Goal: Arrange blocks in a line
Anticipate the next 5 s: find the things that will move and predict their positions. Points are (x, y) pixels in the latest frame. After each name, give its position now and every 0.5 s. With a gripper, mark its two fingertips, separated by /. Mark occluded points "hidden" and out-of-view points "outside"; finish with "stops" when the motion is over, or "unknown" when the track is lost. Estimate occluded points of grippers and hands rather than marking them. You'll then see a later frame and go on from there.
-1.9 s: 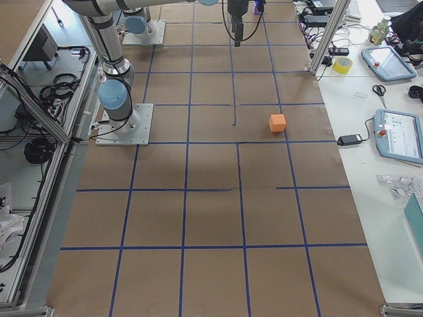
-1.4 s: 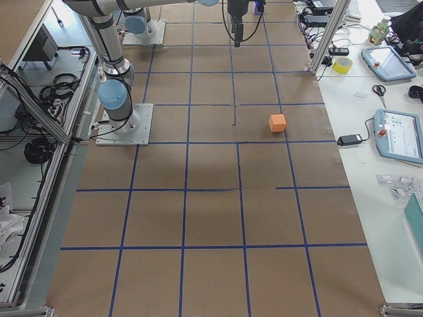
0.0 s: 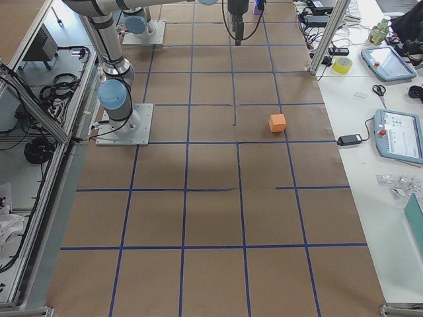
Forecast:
orange block: (278, 123) (278, 123) (278, 123) (278, 123) (278, 123) (277, 123) (277, 123) (277, 117) (278, 108) (275, 93) (267, 70)
robot's right gripper: (236, 35)/(238, 48) (239, 42)/(241, 55) (248, 61)/(248, 75) (265, 82)/(269, 96) (275, 102)/(282, 115) (275, 110)/(281, 123) (275, 114)/(280, 127) (274, 117)/(279, 129) (277, 115)/(281, 124) (274, 89)/(276, 97) (267, 68)/(267, 75)

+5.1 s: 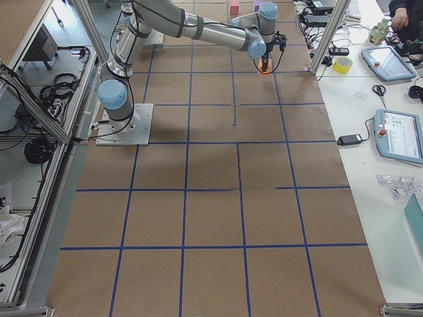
robot's left gripper: outside outside outside outside outside outside outside/(251, 6) (255, 26)/(259, 33) (262, 42)/(265, 48) (260, 53)/(265, 59) (260, 59)/(263, 66)
robot's right gripper: (265, 65)/(265, 73) (261, 58)/(260, 66) (258, 59)/(258, 66) (258, 56)/(257, 67) (260, 47)/(259, 58) (260, 41)/(261, 53) (256, 43)/(257, 56) (243, 40)/(244, 53) (237, 38)/(238, 51) stops

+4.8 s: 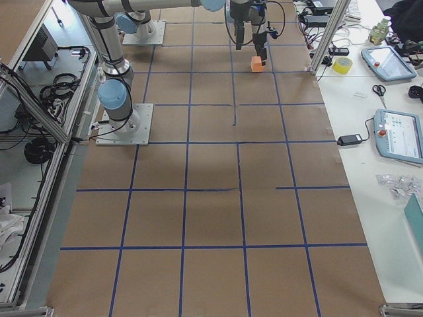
orange block: (258, 64) (257, 62) (256, 60) (256, 41) (256, 18) hidden hidden hidden hidden hidden hidden
robot's left gripper: (260, 58)/(264, 65) (260, 58)/(262, 67) (260, 60)/(261, 65) (262, 41)/(264, 46) (263, 17)/(265, 21) (259, 2)/(260, 6) (255, 1)/(255, 5) (253, 1)/(253, 5) (252, 4)/(252, 7) stops

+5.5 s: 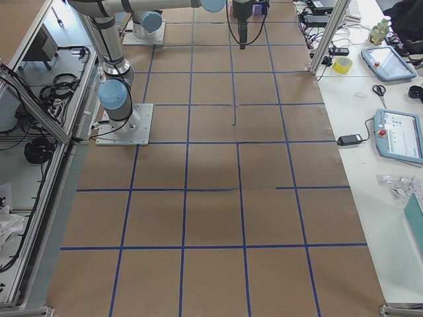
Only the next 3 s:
robot's left gripper: (249, 9)/(249, 12) (248, 10)/(248, 14) (249, 6)/(248, 13) outside/(249, 6) outside outside outside
robot's right gripper: (242, 37)/(242, 50) (241, 37)/(242, 50) (238, 39)/(239, 52) (237, 40)/(238, 53) (237, 39)/(238, 52) (236, 38)/(236, 51) (232, 36)/(233, 49)

